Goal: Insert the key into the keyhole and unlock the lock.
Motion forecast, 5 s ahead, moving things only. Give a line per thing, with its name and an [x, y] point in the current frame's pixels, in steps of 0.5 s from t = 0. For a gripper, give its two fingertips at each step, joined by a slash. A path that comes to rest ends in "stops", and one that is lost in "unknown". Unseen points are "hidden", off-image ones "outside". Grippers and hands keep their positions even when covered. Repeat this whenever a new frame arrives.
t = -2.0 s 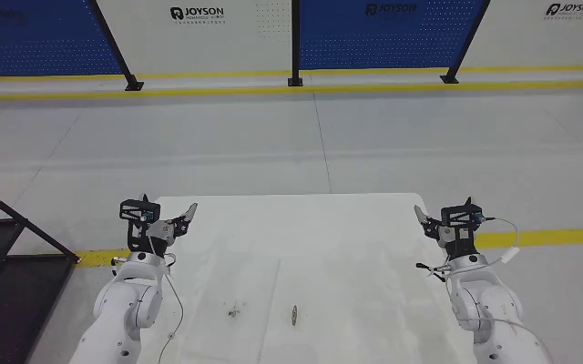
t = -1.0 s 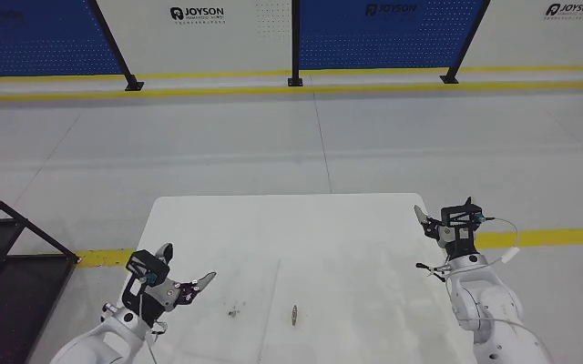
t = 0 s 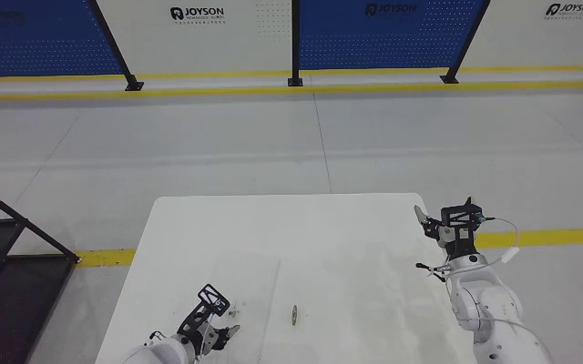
silver key: [234, 311] [234, 311] hidden [230, 293] [233, 291] [234, 289] [234, 289] [234, 289] [236, 285] [238, 282] [241, 279]
brass padlock: [294, 315] [294, 315] [294, 315] [294, 315] [294, 315] [294, 315] [294, 315] [295, 312] [298, 300] [302, 288] [306, 280]
robot's left gripper: [210, 302]/[241, 331] [225, 300]/[242, 314] [232, 300]/[233, 302] [235, 294]/[235, 294] [242, 283]/[242, 283] [234, 283]/[234, 283] [234, 283]/[234, 283] [234, 283]/[234, 283] [234, 283]/[234, 283] [235, 276]/[235, 276] [243, 276]/[243, 276]
robot's right gripper: [411, 205]/[469, 197] [411, 205]/[469, 197] [411, 205]/[469, 197] [411, 205]/[469, 197] [411, 205]/[469, 197] [333, 280]/[377, 245] [284, 348]/[317, 300] [278, 334]/[307, 301] [286, 316]/[295, 308] [295, 291]/[296, 290] [306, 271]/[306, 270]

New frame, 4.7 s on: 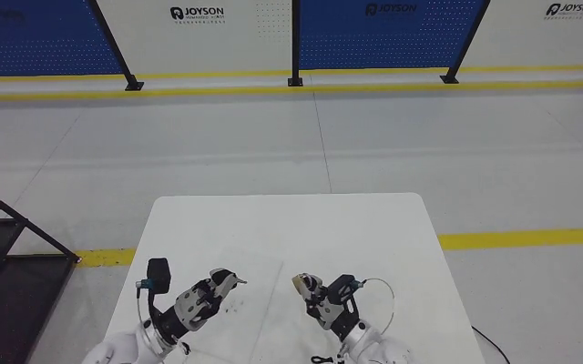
silver key: [239, 280] [243, 278] [248, 276] [253, 275] [259, 275] [269, 277] [274, 279] [278, 279] [283, 278] [289, 278] [291, 277]
brass padlock: [303, 283] [307, 278] [311, 273] [314, 269] [312, 274] stops
robot's left gripper: [237, 273]/[237, 273] [247, 274]/[247, 274] [247, 273]/[247, 274] [243, 263]/[243, 264] [251, 266]/[251, 267] [263, 271]/[263, 271] [265, 272]/[265, 272] [272, 273]/[272, 273] [279, 273]/[279, 274] stops
robot's right gripper: [299, 280]/[300, 279] [309, 270]/[310, 269] [309, 270]/[310, 270] [313, 263]/[313, 263] [310, 269]/[310, 268] stops

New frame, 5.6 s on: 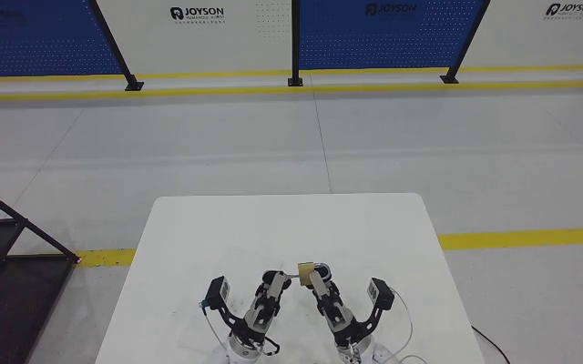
silver key: [292, 276] [296, 278] [298, 276] [297, 275] [296, 276] [296, 279] [297, 281] [298, 284] [298, 285] [299, 285] [308, 280]
robot's left gripper: [282, 270]/[282, 271] [285, 273]/[285, 273] [281, 268]/[282, 282] [284, 272]/[285, 280] [286, 274]/[286, 275] [288, 276]/[288, 276] [290, 281]/[290, 281] [293, 285]/[294, 286] [295, 286]/[295, 286] [295, 286]/[296, 287] [285, 278]/[300, 302]

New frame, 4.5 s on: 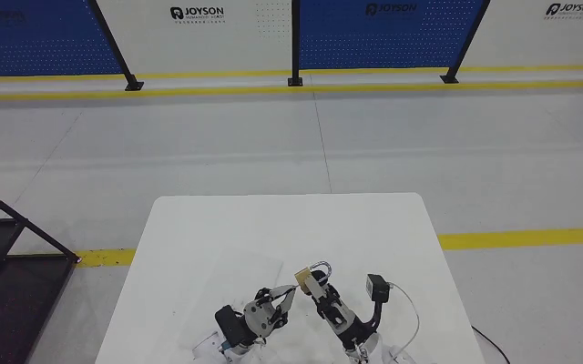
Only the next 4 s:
silver key: [299, 285] [308, 280] [316, 278] [314, 283] [282, 298] [245, 315] [241, 316] hidden hidden
brass padlock: [311, 277] [321, 274] [329, 273] [328, 277] [294, 290] [251, 305] [245, 306] [249, 303] [253, 301]
robot's left gripper: [295, 286]/[296, 287] [285, 278]/[300, 302] [265, 272]/[290, 338] [242, 289]/[245, 350] [223, 294]/[219, 339] [185, 276]/[179, 303] stops
robot's right gripper: [304, 275]/[304, 274] [308, 272]/[308, 272] [327, 268]/[327, 267] [323, 273]/[323, 273] [286, 285]/[286, 285] [241, 306]/[242, 306] [240, 305]/[241, 305] [227, 311]/[255, 298] [228, 304]/[268, 283]

